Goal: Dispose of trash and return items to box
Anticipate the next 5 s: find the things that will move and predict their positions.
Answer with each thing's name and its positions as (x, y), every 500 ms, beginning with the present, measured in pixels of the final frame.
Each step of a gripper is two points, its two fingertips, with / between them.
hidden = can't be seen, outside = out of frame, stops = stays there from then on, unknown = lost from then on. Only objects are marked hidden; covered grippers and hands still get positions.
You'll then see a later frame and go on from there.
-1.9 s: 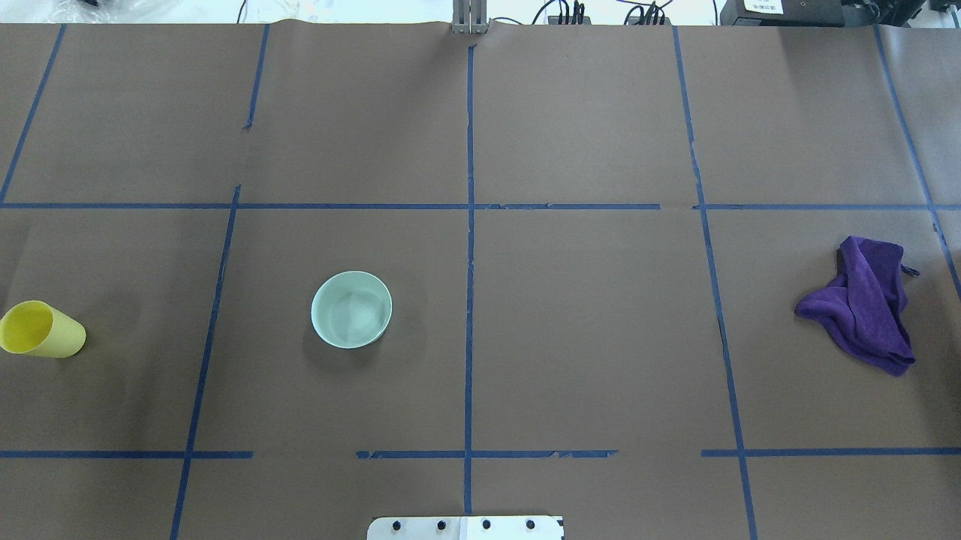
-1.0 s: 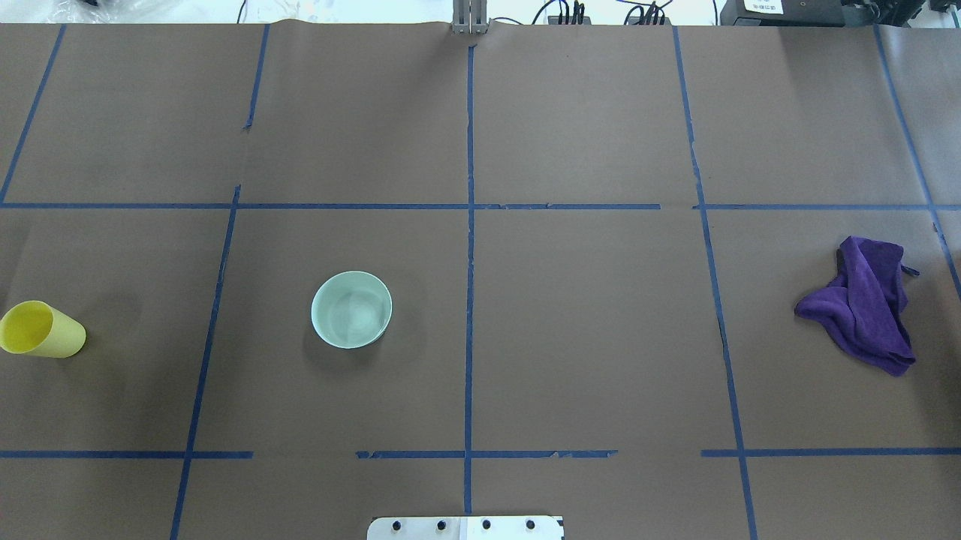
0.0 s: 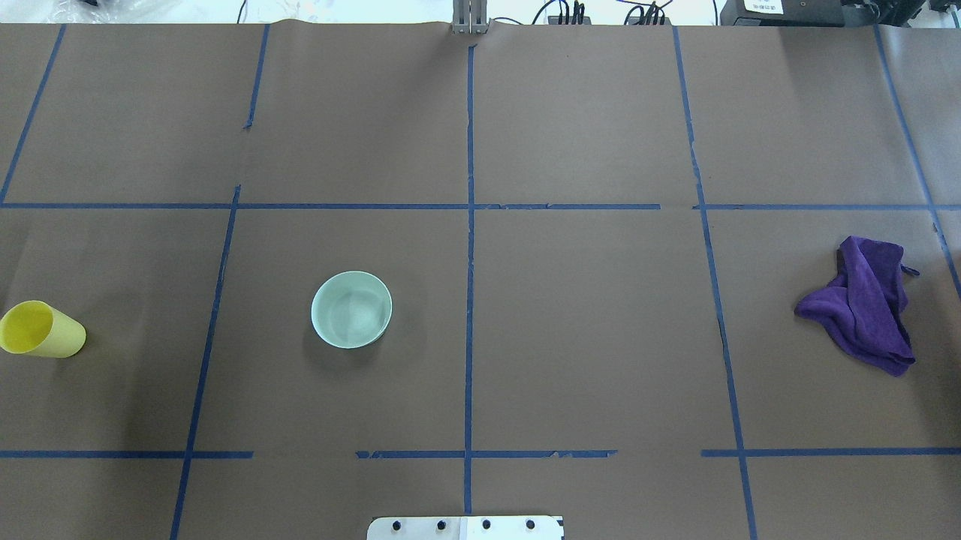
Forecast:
yellow cup: (42, 330) (42, 330) (42, 330) (42, 330) (42, 330) (40, 319) (28, 298) (9, 279) hidden hidden hidden
left gripper: outside (18, 293)/(3, 280) (26, 315)/(12, 302) (30, 329)/(17, 315) (32, 325)/(24, 316) (26, 319)/(19, 311) (9, 299)/(3, 293) outside outside outside outside
right gripper: outside outside outside outside outside outside outside outside (871, 262)/(895, 261) (860, 284)/(886, 282) (841, 323)/(869, 318)

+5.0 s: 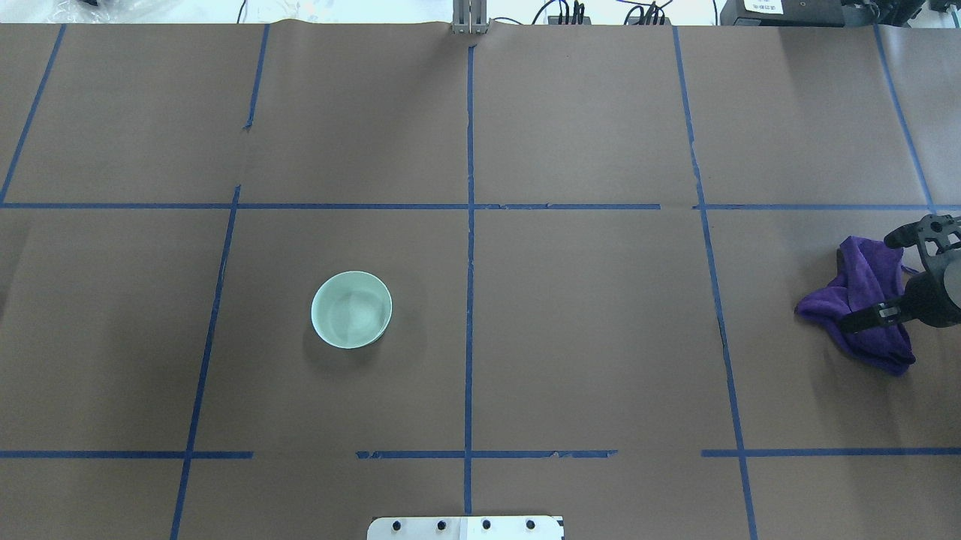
purple cloth: (865, 305) (866, 305) (868, 304) (880, 297) (884, 269) (904, 239) (913, 210) (943, 212) (949, 219) (950, 225) (956, 243)
right gripper: (839, 326)/(868, 321) (850, 326)/(869, 324) (863, 324)/(872, 324) (894, 292)/(902, 293) (933, 259)/(939, 262) outside outside outside outside outside outside

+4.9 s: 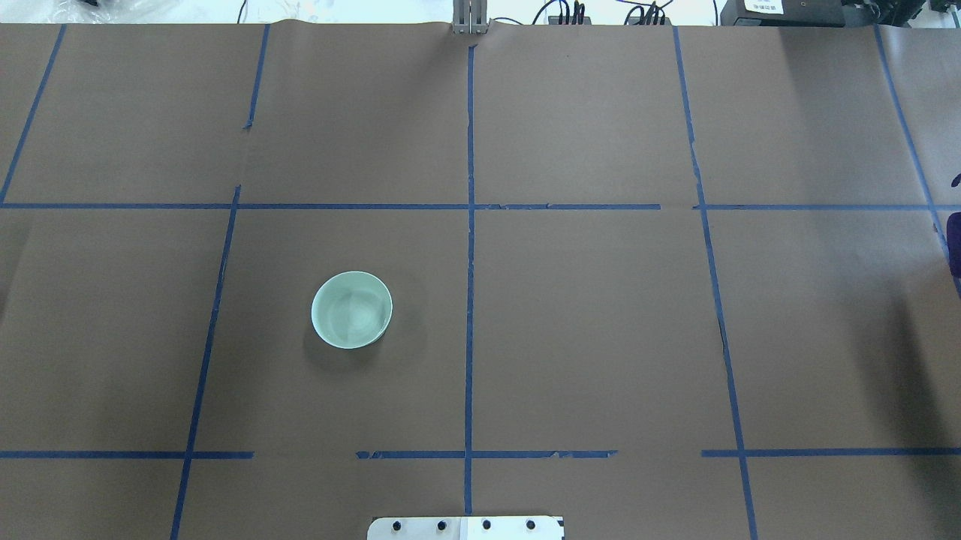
pale green bowl: (351, 309) (351, 309) (351, 309) (351, 309) (351, 309) (351, 309) (351, 309) (351, 309) (348, 305) (317, 265) (286, 225)
left gripper: outside outside (72, 199)/(54, 192) (170, 229)/(152, 224) (261, 256)/(243, 254) (324, 272)/(307, 270) (348, 291)/(330, 291) (351, 305)/(332, 305) (339, 303)/(330, 303) (303, 259)/(294, 262) (268, 216)/(259, 220)

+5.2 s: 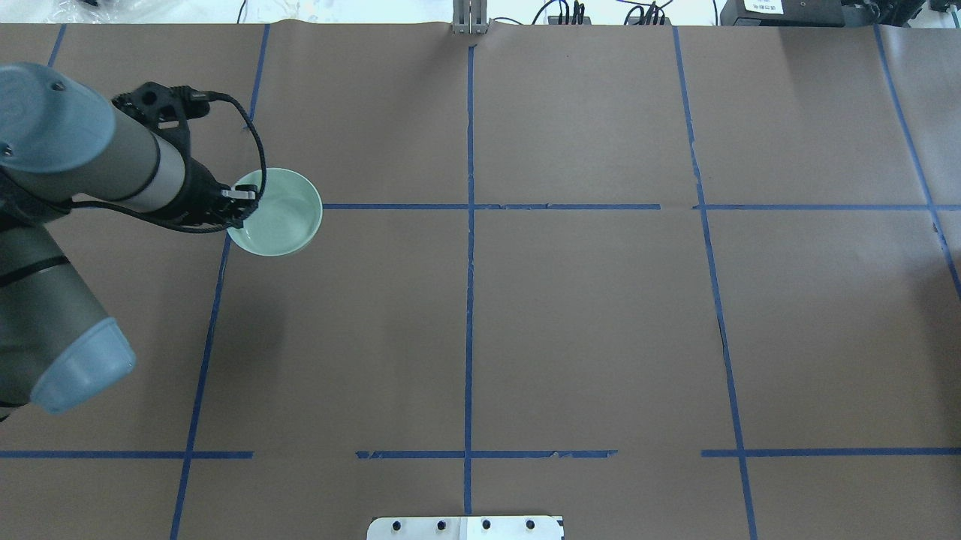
pale green bowl: (275, 212) (142, 176) (23, 154) hidden hidden hidden hidden hidden hidden hidden hidden
left gripper: (255, 201)/(246, 206) (119, 160)/(110, 166) outside outside outside outside outside outside outside outside outside

